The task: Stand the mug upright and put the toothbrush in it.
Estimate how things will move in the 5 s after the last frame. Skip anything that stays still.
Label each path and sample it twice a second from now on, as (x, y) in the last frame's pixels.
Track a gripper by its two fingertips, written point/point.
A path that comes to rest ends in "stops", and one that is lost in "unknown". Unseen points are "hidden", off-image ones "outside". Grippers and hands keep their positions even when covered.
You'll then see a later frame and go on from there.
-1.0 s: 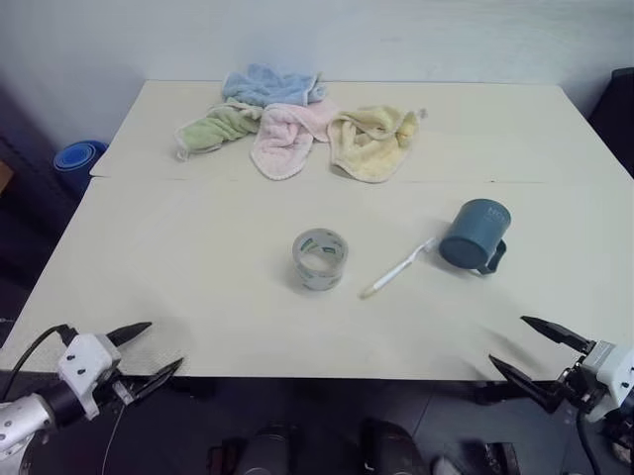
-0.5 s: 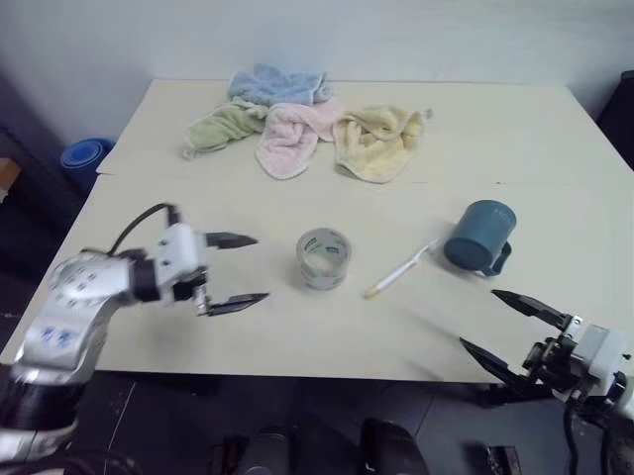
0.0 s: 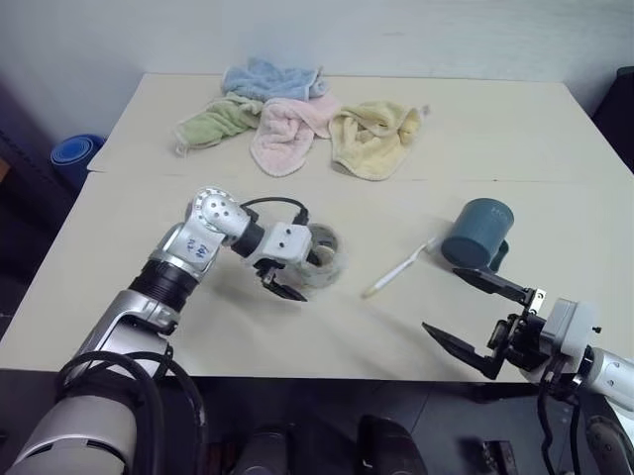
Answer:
clear tape roll: (316, 256) (296, 243) (199, 228) (147, 237) (113, 243) (120, 240) (116, 241) (109, 244) stops
teal mug: (477, 234) (474, 233) (471, 231) (473, 232) (471, 231) (478, 232) (474, 229) (470, 228) (427, 230) (323, 237) (328, 240)
white toothbrush: (399, 268) (396, 266) (394, 266) (396, 266) (394, 265) (400, 265) (396, 263) (392, 263) stops
left gripper: (321, 264)/(307, 301) (295, 252)/(304, 270) (240, 238)/(249, 259) (220, 239)/(230, 278) (250, 270)/(255, 319) (263, 281)/(276, 330) (266, 279)/(282, 327) (259, 274)/(277, 320) (243, 272)/(264, 315) (228, 265)/(254, 305) (228, 272)/(252, 312)
right gripper: (452, 270)/(422, 323) (465, 288)/(436, 333) (491, 290)/(460, 327) (527, 288)/(492, 315) (573, 300)/(532, 308) (503, 246)/(508, 253) (488, 244)/(489, 252) (489, 226)/(490, 233) (452, 204)/(452, 210) (345, 202)/(343, 209) (355, 214)/(355, 236)

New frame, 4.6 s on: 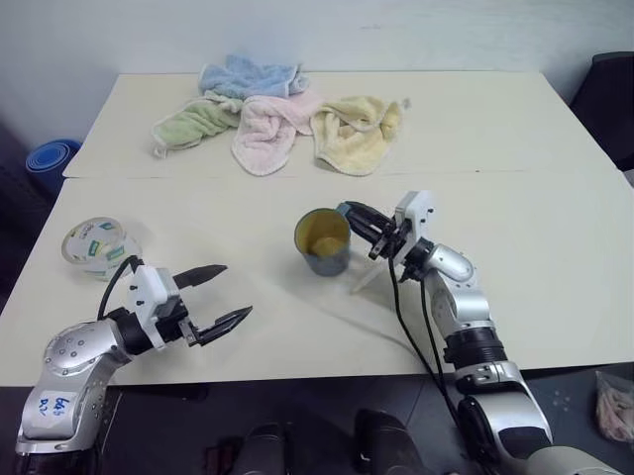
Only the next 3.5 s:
white toothbrush: (387, 262) (390, 263) (393, 264) (394, 264) (393, 264) (402, 268) (419, 243) (380, 136)
left gripper: (228, 266)/(253, 307) (228, 273)/(251, 313) (229, 280)/(250, 320) (229, 286)/(251, 326) (229, 295)/(251, 335) (232, 293)/(254, 333) (230, 288)/(255, 327) (238, 270)/(264, 309)
right gripper: (344, 202)/(341, 213) (357, 217)/(359, 241) (371, 232)/(377, 270) (382, 243)/(386, 278) (405, 254)/(404, 259) (403, 249)/(402, 254) (409, 223)/(408, 228) (380, 114)/(376, 121)

